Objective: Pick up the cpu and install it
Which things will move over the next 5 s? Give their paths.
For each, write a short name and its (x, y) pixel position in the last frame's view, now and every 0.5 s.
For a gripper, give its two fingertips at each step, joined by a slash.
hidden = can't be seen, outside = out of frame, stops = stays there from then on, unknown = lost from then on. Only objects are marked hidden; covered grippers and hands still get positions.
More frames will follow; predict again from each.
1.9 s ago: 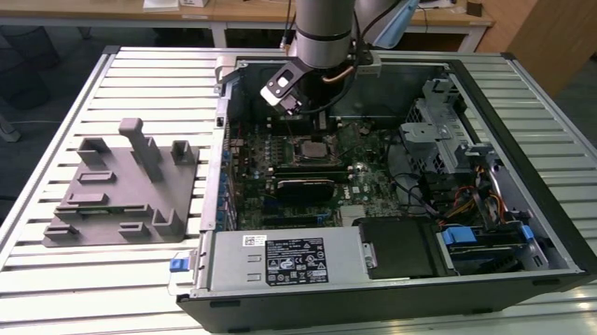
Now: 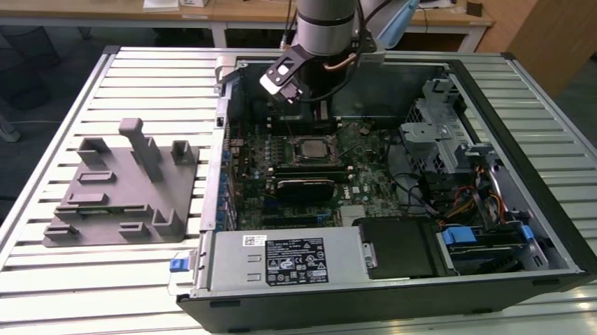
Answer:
gripper: (316, 138)/(316, 138) (317, 136)/(317, 136) (317, 138)/(317, 137) (318, 135)/(318, 134) (323, 131)/(323, 131) (332, 131)/(332, 131) (339, 131)/(339, 131) (341, 131)/(341, 131) stops

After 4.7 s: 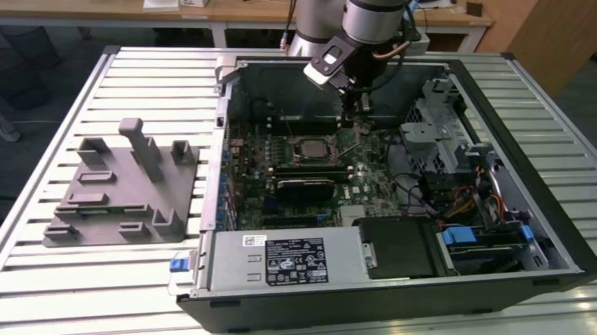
gripper: (345, 131)/(345, 131) (346, 131)/(346, 131) (350, 130)/(350, 130) (353, 130)/(353, 130) (357, 130)/(356, 130) (359, 131)/(359, 131) (361, 131)/(361, 131) (363, 131)/(363, 131) stops

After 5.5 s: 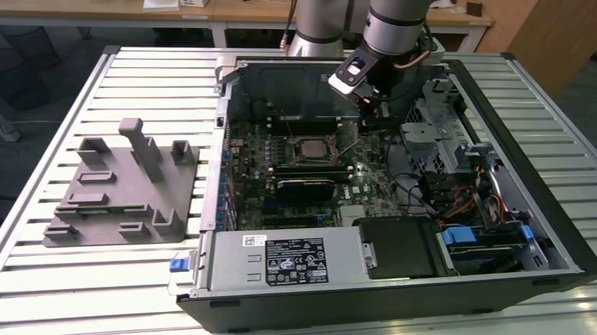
metal CPU socket load plate: (345, 139) (343, 137) (340, 137) (337, 136) (335, 136) (332, 135) (330, 135) (327, 135) (324, 135) stops
gripper: (361, 135)/(360, 135) (355, 136)/(355, 135) (351, 136)/(351, 136) (347, 136)/(347, 136) (342, 136)/(342, 136) (338, 137)/(338, 136) (334, 137)/(333, 137) (327, 138)/(327, 137) (322, 138)/(322, 138) stops

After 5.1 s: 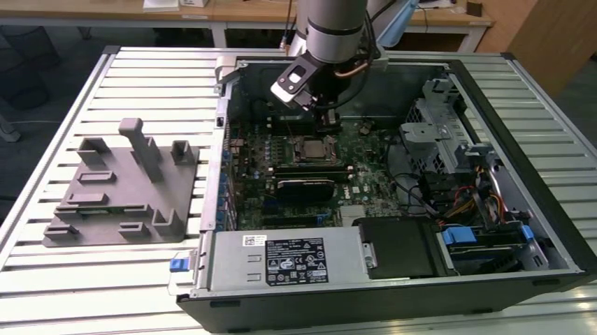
metal CPU socket load plate: (321, 137) (319, 138) (317, 139) (316, 141) (315, 143) (315, 144) stops
gripper: (318, 141)/(318, 141) (314, 143)/(314, 142) (310, 144)/(310, 143) (307, 145)/(307, 145) (305, 146)/(304, 146) (303, 148)/(302, 147) (302, 149)/(302, 149) stops

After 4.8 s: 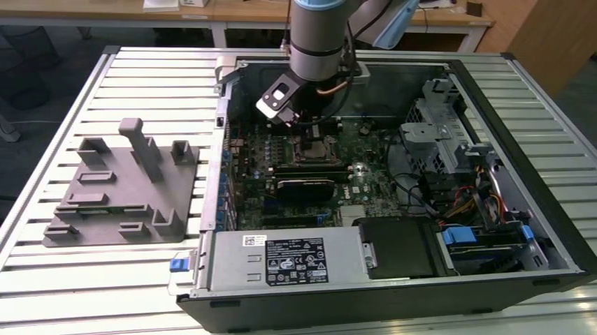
gripper: (305, 152)/(305, 151) (306, 152)/(306, 152) (306, 151)/(306, 150) (307, 148)/(306, 147) (307, 147)/(307, 146) (310, 147)/(310, 146) (315, 147)/(315, 146) (318, 147)/(318, 146) stops

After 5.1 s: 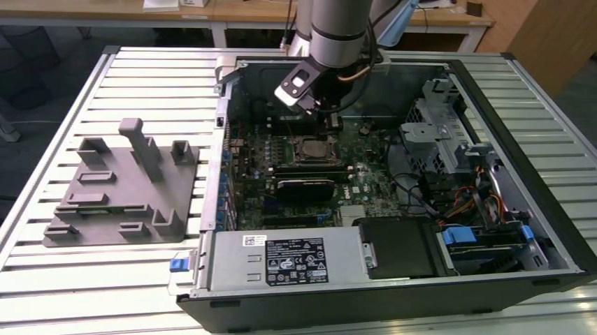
gripper: (320, 143)/(320, 143) (320, 141)/(320, 141) (320, 139)/(320, 139) (321, 137)/(321, 137) (322, 132)/(322, 132) (323, 126)/(323, 125) stops

